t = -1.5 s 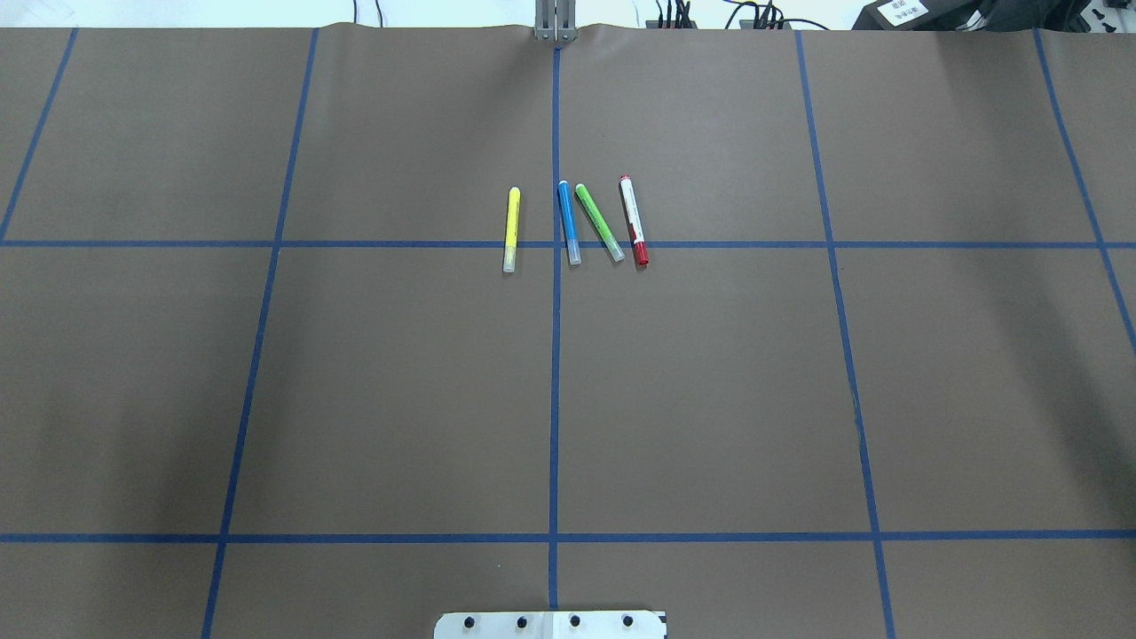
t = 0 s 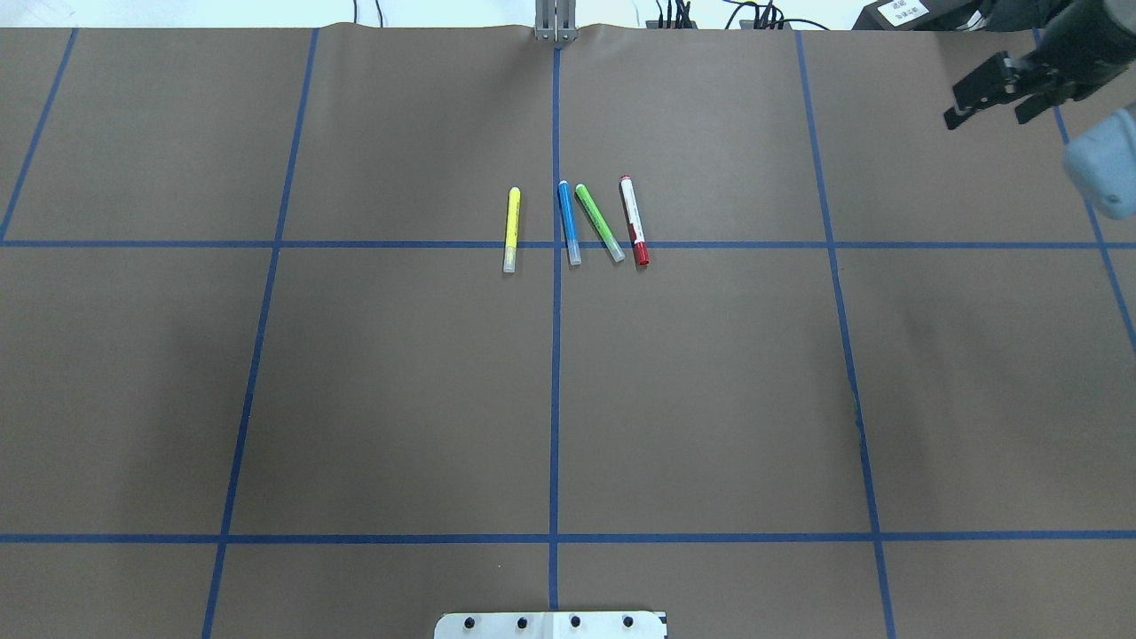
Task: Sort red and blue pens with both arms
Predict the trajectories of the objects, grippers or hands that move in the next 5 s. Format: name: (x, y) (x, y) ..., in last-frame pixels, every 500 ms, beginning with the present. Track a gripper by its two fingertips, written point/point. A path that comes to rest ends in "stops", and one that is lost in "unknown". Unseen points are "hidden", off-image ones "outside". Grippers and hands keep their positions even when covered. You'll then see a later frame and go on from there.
blue pen: (568, 222) (568, 222) (568, 222) (568, 222) (568, 222) (568, 222) (568, 222) (568, 222) (568, 220) (560, 209) (581, 161)
robot's left gripper: outside outside outside outside outside outside outside outside outside outside outside/(34, 155)
robot's right gripper: (949, 129)/(1013, 124) (780, 124)/(843, 117) (631, 161)/(697, 154) (550, 189)/(614, 181) (544, 219)/(602, 211) (549, 237)/(597, 230) (559, 247)/(587, 242) (561, 253)/(585, 249) (567, 252)/(578, 250) (554, 240)/(565, 238) (568, 185)/(580, 184)

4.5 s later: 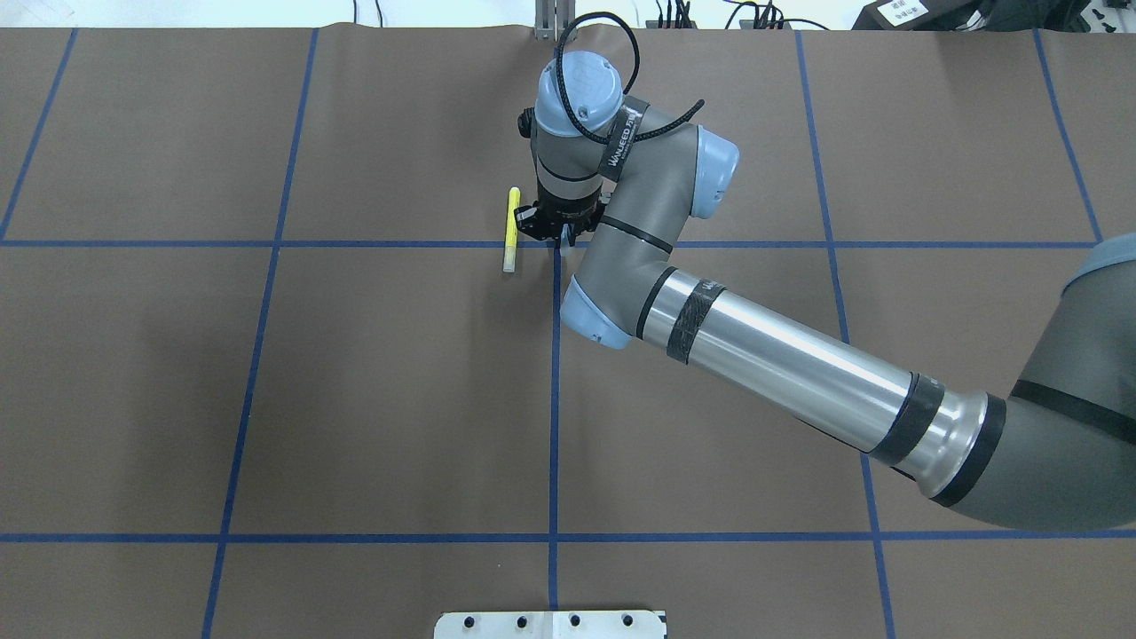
blue pen: (561, 213) (573, 166) (667, 107) (772, 107) (878, 108) (940, 109) (940, 112) (936, 114) stops
robot's left gripper: outside outside/(16, 157) (192, 162)/(259, 168) (390, 179)/(456, 181) (513, 190)/(582, 194) (602, 201)/(668, 203) (624, 212)/(684, 214) (633, 227)/(681, 229) (635, 239)/(678, 243) (631, 242)/(669, 246) (628, 244)/(666, 247)
robot's right gripper: (556, 243)/(566, 241) (562, 192)/(573, 191) (663, 134)/(675, 134) (792, 147)/(805, 147) (908, 143)/(921, 142) (946, 137)/(959, 136) (945, 139)/(958, 138) (937, 143)/(950, 143) stops

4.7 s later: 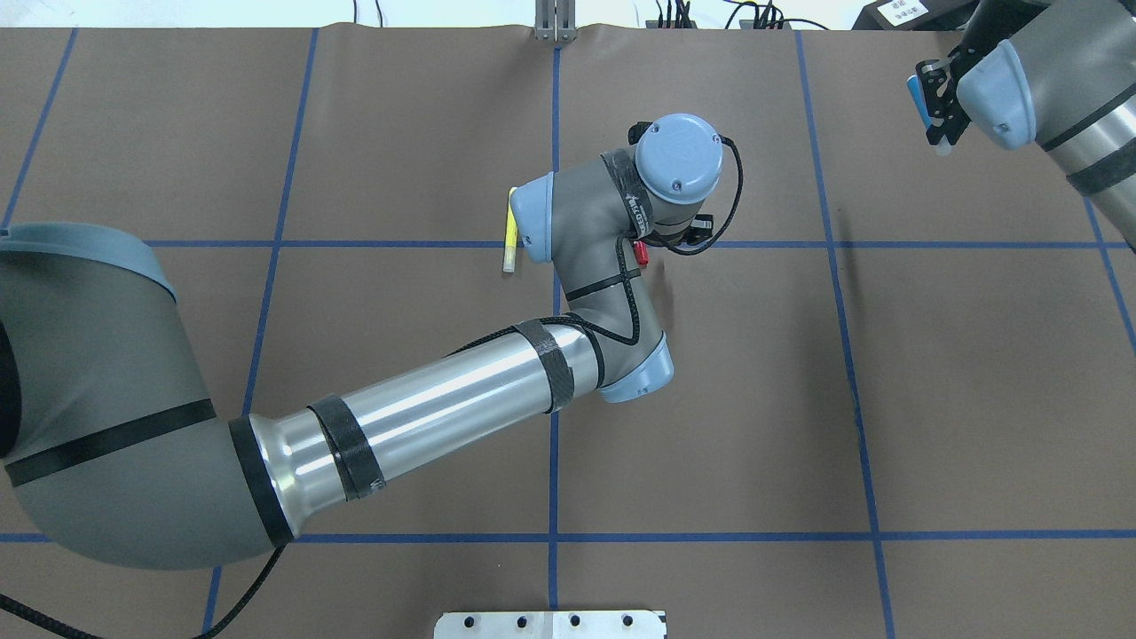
blue pen: (928, 115) (927, 115) (926, 115) (925, 115) (925, 115) (925, 115) (925, 115) (940, 121) (973, 151) (1045, 201) (1115, 252)
white pen with red cap: (634, 222) (634, 222) (634, 222) (634, 222) (634, 222) (641, 214) (653, 196) (534, 176) (339, 148) hidden hidden
robot's left gripper: (630, 243)/(667, 246) (626, 245)/(664, 248) (623, 249)/(659, 251) (627, 251)/(652, 253) (629, 253)/(649, 254) (639, 252)/(651, 252) (655, 230)/(668, 230) (546, 210)/(558, 208) (351, 183)/(363, 179) (104, 222)/(117, 219) outside
robot's right gripper: (929, 145)/(942, 145) (928, 144)/(941, 145) (927, 146)/(940, 146) (926, 146)/(939, 146) (926, 146)/(938, 146) (926, 145)/(938, 146) (926, 144)/(939, 144) (937, 148)/(950, 148) (970, 183)/(982, 183) (1040, 234)/(1053, 235) (1125, 291)/outside

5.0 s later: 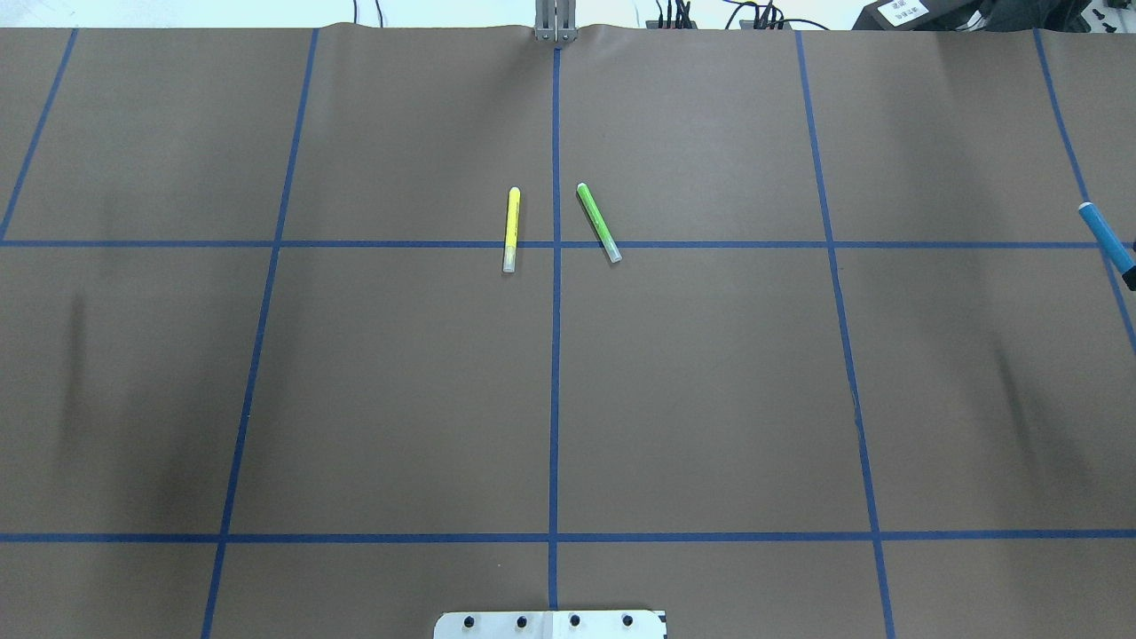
blue pen: (1115, 252) (1131, 269) (1132, 266) hidden hidden hidden hidden hidden hidden hidden hidden
robot's right gripper: (1125, 290)/outside outside outside outside outside outside outside outside outside stops

